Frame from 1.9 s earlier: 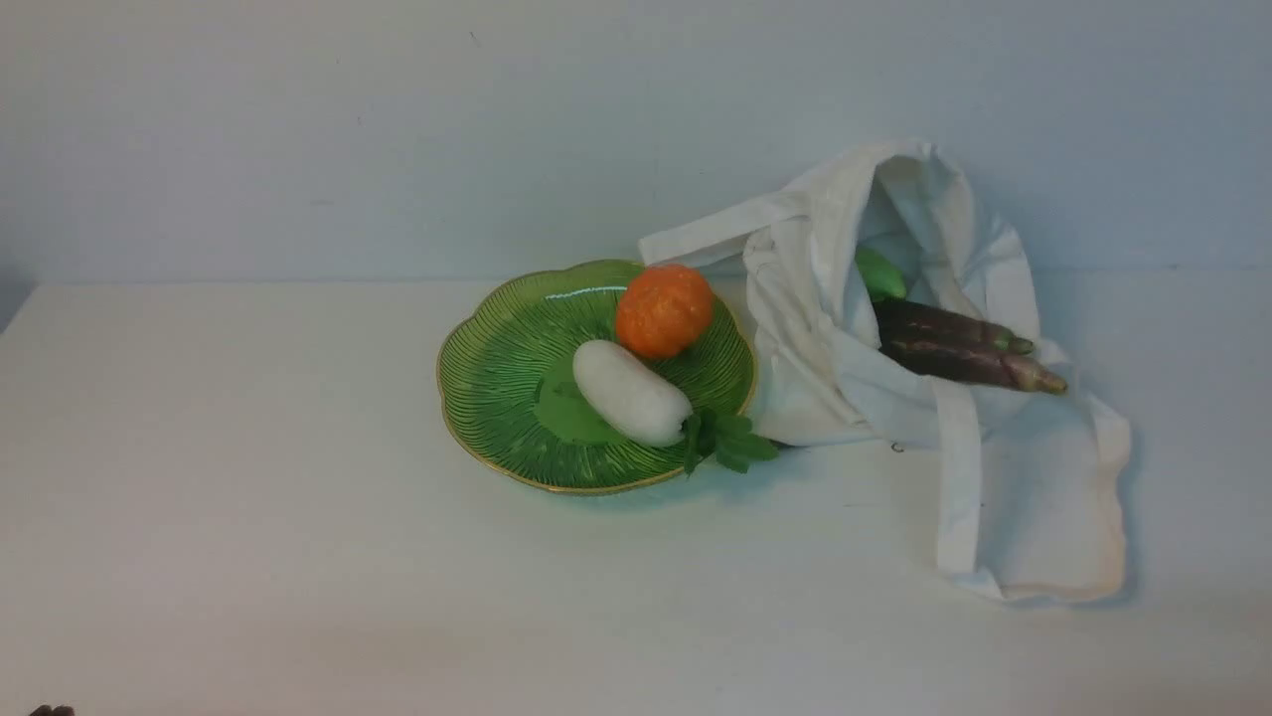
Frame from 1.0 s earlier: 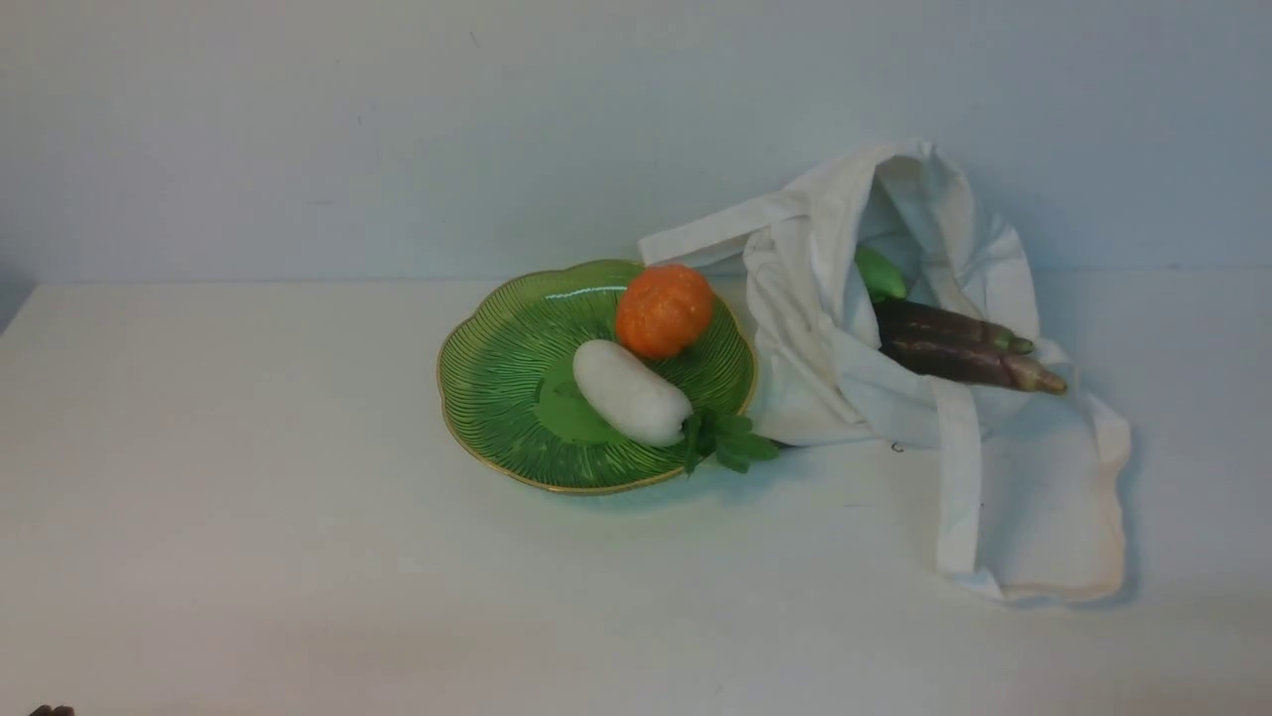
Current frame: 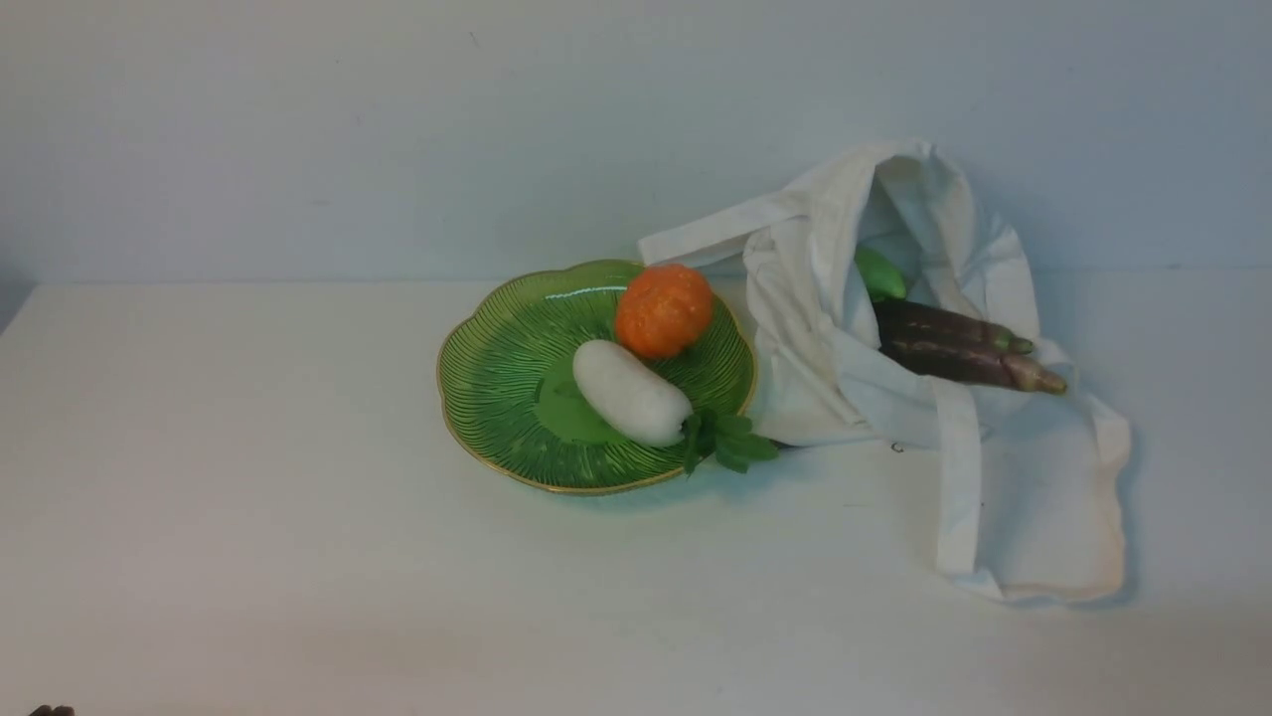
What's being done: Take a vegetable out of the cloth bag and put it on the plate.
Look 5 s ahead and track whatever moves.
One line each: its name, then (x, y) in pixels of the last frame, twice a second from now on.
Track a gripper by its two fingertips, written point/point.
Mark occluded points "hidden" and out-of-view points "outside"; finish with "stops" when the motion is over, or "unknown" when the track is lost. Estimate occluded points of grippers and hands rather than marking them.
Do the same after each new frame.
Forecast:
green cucumber: (867, 271) (867, 271) (867, 271) (867, 271) (867, 271) (864, 269) (857, 266) (851, 266) (857, 249) (942, 241) (898, 157)
robot's right gripper: outside outside outside (1089, 283)/(1098, 283) (903, 250)/(950, 243) (863, 251)/(910, 249) (856, 274)/(902, 280) (860, 277)/(895, 280) (880, 251)/(889, 251) (983, 222)/(991, 221) (963, 134)/(971, 134)

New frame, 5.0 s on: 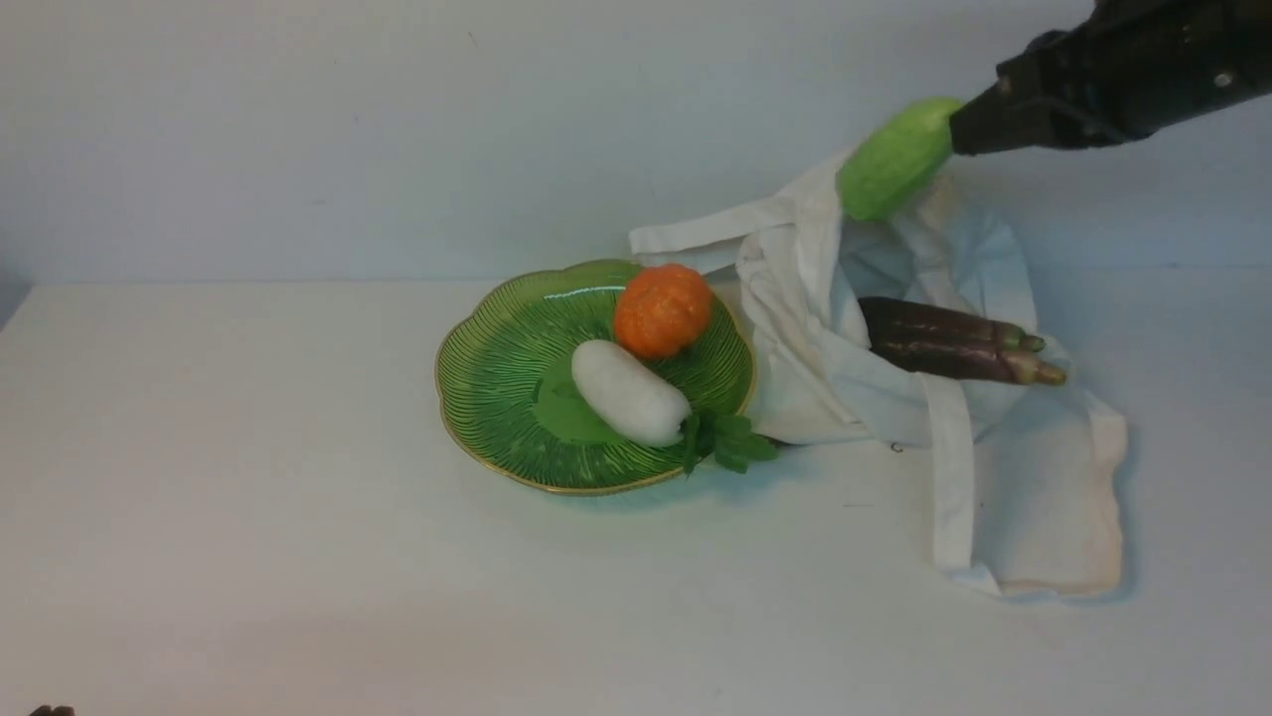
green cucumber: (898, 157) (570, 304) (521, 392) (525, 408) stops
robot's right gripper: (963, 134)/(971, 134) (617, 295)/(623, 291) (590, 345)/(625, 319) (631, 220)/(685, 145) outside outside outside (1255, 442)/(1256, 442) (1256, 502)/(1256, 501) outside outside

